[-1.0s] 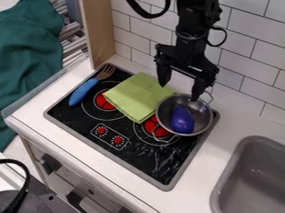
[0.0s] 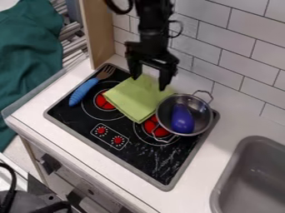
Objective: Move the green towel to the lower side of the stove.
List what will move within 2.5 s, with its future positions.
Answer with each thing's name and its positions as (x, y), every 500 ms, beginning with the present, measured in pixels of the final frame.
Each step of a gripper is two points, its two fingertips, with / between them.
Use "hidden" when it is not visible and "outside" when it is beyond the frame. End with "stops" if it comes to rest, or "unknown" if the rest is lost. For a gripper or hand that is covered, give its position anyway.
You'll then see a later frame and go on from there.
green towel: (139, 97) (138, 96) (134, 99) (123, 113) (110, 129) (109, 131)
black robot gripper: (135, 80)/(161, 91) (132, 83)/(154, 97) (127, 89)/(148, 104) (115, 102)/(139, 116) (99, 110)/(125, 126) (96, 97)/(124, 113)

